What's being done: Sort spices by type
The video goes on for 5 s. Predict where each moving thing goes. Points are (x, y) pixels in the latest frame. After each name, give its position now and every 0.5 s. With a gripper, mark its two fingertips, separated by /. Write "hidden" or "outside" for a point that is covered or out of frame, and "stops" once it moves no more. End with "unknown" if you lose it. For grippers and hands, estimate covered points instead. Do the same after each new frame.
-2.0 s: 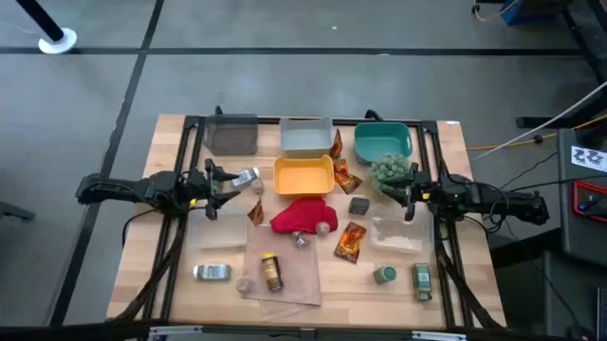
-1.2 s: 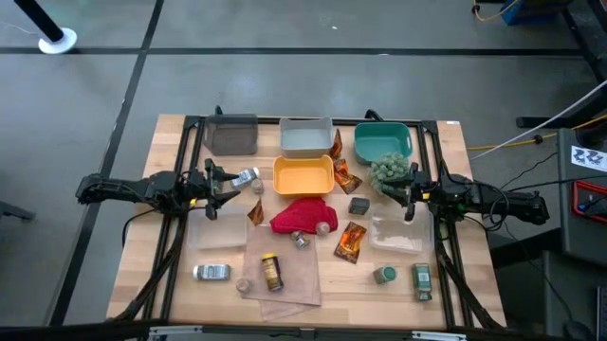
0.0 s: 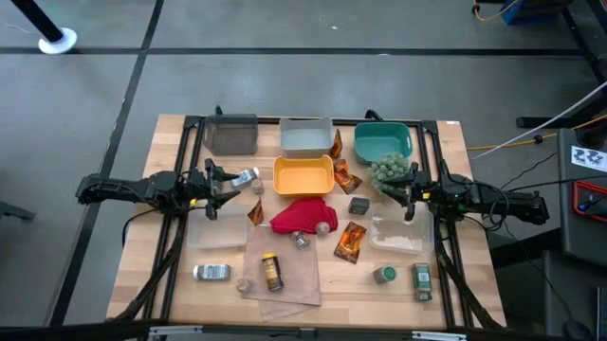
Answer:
robot's right gripper: (381, 190)/(383, 183) (382, 187)/(383, 180) (383, 181)/(386, 171) (398, 165)/(400, 152) (378, 143)/(390, 133) (349, 135)/(363, 127) (338, 146)/(349, 138) (336, 151)/(348, 143) (335, 152)/(344, 145) (337, 149)/(338, 148) (337, 134)/(337, 134)

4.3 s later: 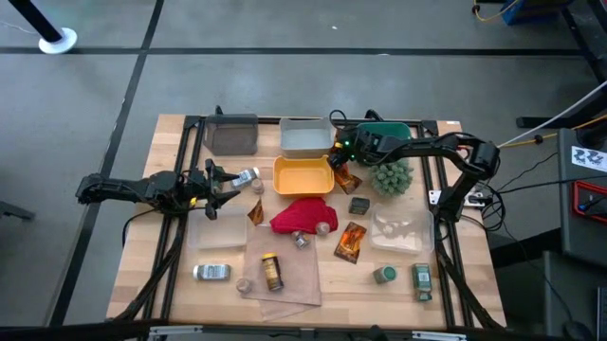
orange-brown spice packet: (335, 147) hidden hidden hidden hidden hidden hidden hidden (364, 135) stops
robot's left gripper: (240, 178)/(241, 192) (240, 178)/(241, 192) (240, 179)/(241, 192) (240, 179)/(241, 192) (240, 179)/(241, 192) (240, 179)/(241, 192) (240, 179)/(241, 192) (240, 179)/(241, 192) (239, 177)/(239, 189) (241, 179)/(239, 191) (253, 190)/(256, 202)
robot's right gripper: (336, 149)/(340, 146) (336, 143)/(336, 143) (344, 125)/(344, 125) (369, 128)/(369, 128) (368, 136)/(368, 136) (368, 139)/(368, 138) (364, 142)/(369, 139) (371, 142)/(376, 138) stops

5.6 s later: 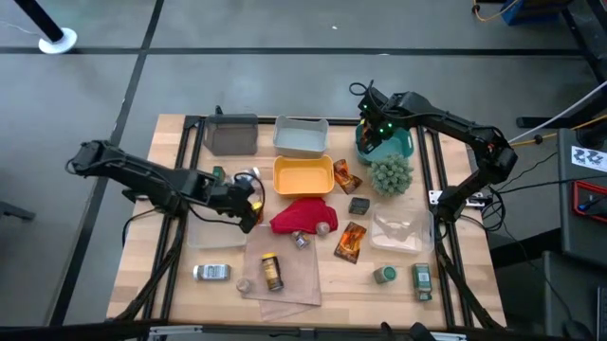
orange-brown spice packet: (256, 212) hidden hidden hidden (280, 192) (295, 180) (300, 182) (304, 182) (306, 181) (324, 157) (368, 121)
robot's left gripper: (253, 208)/(260, 217) (253, 212)/(261, 221) (257, 216)/(259, 218) (263, 212)/(263, 212) (280, 197)/(280, 197) (292, 186)/(292, 186) (297, 186)/(297, 186) (301, 187)/(301, 187) (300, 184)/(301, 187) (299, 178)/(302, 188) (299, 179)/(302, 188)
robot's right gripper: (371, 140)/(377, 135) (371, 140)/(377, 135) (371, 140)/(377, 135) (364, 149)/(369, 144) (349, 156)/(351, 151) (313, 167)/(312, 159) (301, 178)/(300, 169) (300, 179)/(299, 175) (302, 184)/(302, 183) (328, 154)/(328, 154) (373, 120)/(373, 120)

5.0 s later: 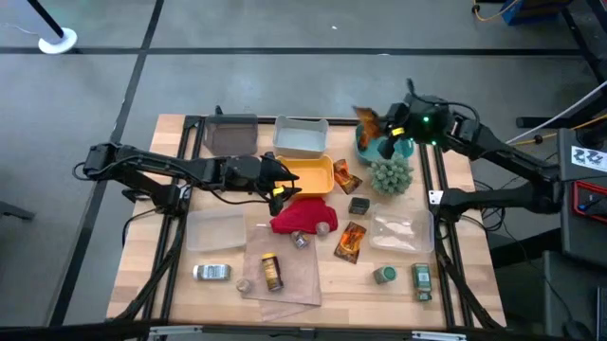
orange-brown spice packet: (368, 121) (381, 116) (382, 118) (383, 121) (383, 124) (383, 128) (383, 132) (382, 135) (381, 136) (380, 137) hidden
robot's right gripper: (373, 120)/(373, 120) (385, 115)/(385, 115) (391, 124)/(391, 124) (393, 124)/(393, 124) (387, 126)/(387, 126) (384, 129)/(385, 129) (382, 130)/(387, 128) (383, 126)/(390, 123) (379, 122)/(385, 118) (365, 130)/(367, 124) (359, 153)/(362, 146)

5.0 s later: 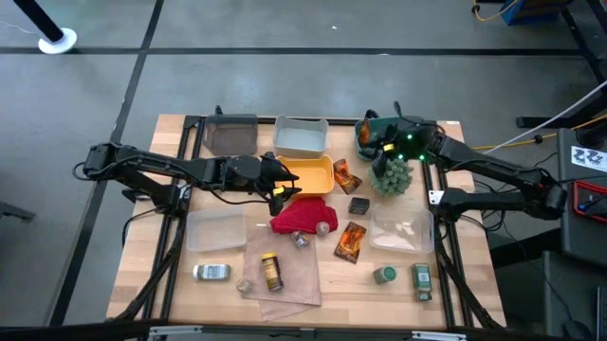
orange-brown spice packet: (346, 177) (346, 177) (346, 177) (346, 177) (346, 177) (346, 177) (345, 177) (344, 178) (345, 179) (339, 166) (332, 156)
robot's left gripper: (299, 179)/(302, 189) (299, 179)/(302, 189) (299, 179)/(302, 189) (299, 179)/(302, 189) (299, 179)/(302, 189) (299, 179)/(302, 189) (299, 179)/(302, 189) (299, 179)/(302, 189) (299, 179)/(302, 189) (299, 179)/(302, 189) (313, 178)/(313, 190)
robot's right gripper: (359, 153)/(362, 146) (350, 169)/(354, 163) (349, 175)/(352, 169) (348, 178)/(351, 172) (348, 183)/(352, 177) (345, 184)/(349, 178) (343, 175)/(347, 169) (344, 180)/(348, 174) (349, 179)/(349, 177) (349, 167)/(349, 167) (341, 155)/(341, 154)

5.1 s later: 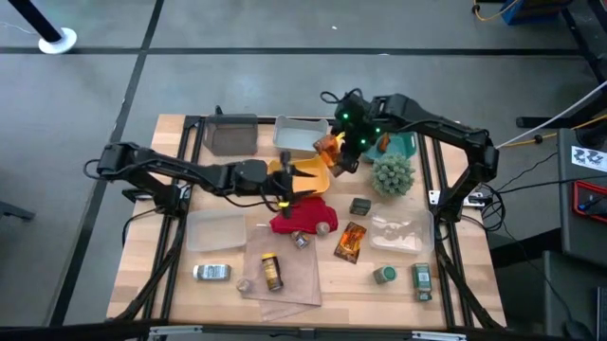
orange-brown spice packet: (331, 154) (331, 166) (331, 170) (326, 166) (327, 168) (327, 170) (327, 172) (329, 172) (330, 173) (349, 154) (374, 130)
robot's left gripper: (318, 178)/(318, 190) (327, 172)/(328, 183) (326, 167)/(327, 174) (326, 171)/(326, 171) (321, 177)/(321, 178) (321, 178)/(321, 178) (325, 174)/(325, 175) (327, 174)/(327, 175) (327, 173)/(328, 178) (326, 170)/(329, 180) (324, 166)/(328, 175)
robot's right gripper: (339, 159)/(340, 158) (338, 170)/(338, 169) (335, 174)/(336, 173) (332, 172)/(333, 170) (336, 170)/(337, 158) (343, 177)/(342, 166) (333, 177)/(332, 164) (332, 182)/(331, 171) (334, 178)/(333, 176) (355, 171)/(354, 170) (381, 139)/(381, 139)

